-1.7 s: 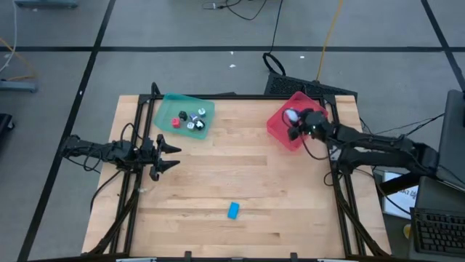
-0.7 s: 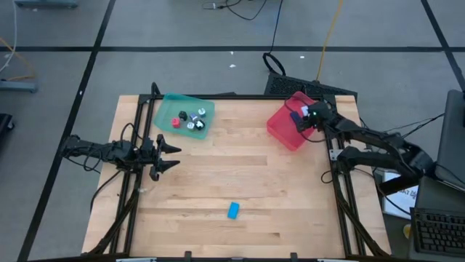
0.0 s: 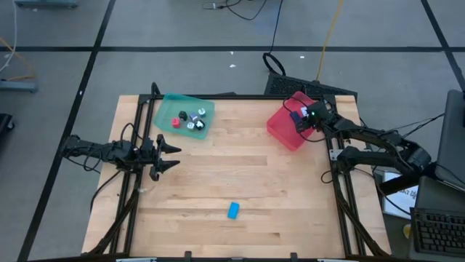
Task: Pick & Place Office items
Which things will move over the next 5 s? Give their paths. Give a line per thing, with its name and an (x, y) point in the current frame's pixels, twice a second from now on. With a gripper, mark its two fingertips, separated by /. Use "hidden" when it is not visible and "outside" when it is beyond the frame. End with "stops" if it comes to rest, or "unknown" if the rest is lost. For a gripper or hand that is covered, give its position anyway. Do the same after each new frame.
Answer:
light blue eraser: (233, 210) (233, 210) (233, 210) (233, 210) (233, 210) (233, 210) (232, 205) (230, 197) (228, 190) (233, 203) (235, 205)
robot's right gripper: (303, 117)/(310, 115) (302, 117)/(309, 114) (281, 119)/(286, 116) (264, 136)/(267, 131) (252, 167)/(251, 159) (236, 202)/(233, 187) (232, 217)/(227, 203) (228, 194)/(227, 180) (228, 192)/(229, 178) (233, 203)/(229, 190) (238, 212)/(232, 200)

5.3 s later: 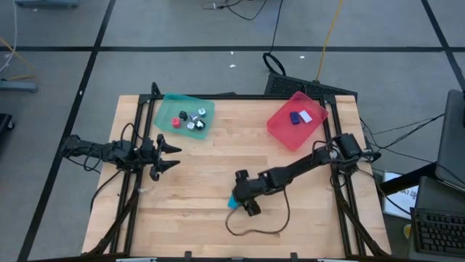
light blue eraser: (234, 201) (233, 201) (230, 201) (230, 202) (233, 199) (239, 194) (244, 189) (262, 172) (276, 156) (283, 131) (289, 126)
robot's right gripper: (238, 205)/(234, 191) (236, 201)/(230, 189) (234, 205)/(228, 192) (234, 203)/(230, 196) (235, 205)/(231, 198) (240, 199)/(237, 192) (246, 193)/(243, 186) (264, 177)/(263, 169) (277, 161)/(278, 155) (282, 136)/(285, 131) (289, 129)/(294, 126)

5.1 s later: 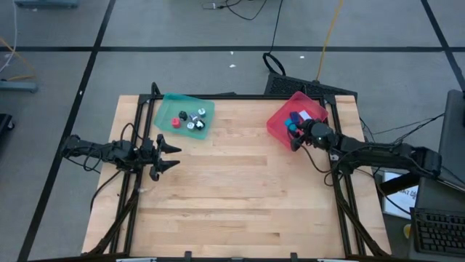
light blue eraser: (291, 125) (285, 132) stops
robot's right gripper: (289, 129)/(293, 125) (286, 126)/(293, 121) (287, 125)/(292, 120) (293, 130)/(297, 123) (295, 137)/(299, 129) (293, 152)/(295, 141) stops

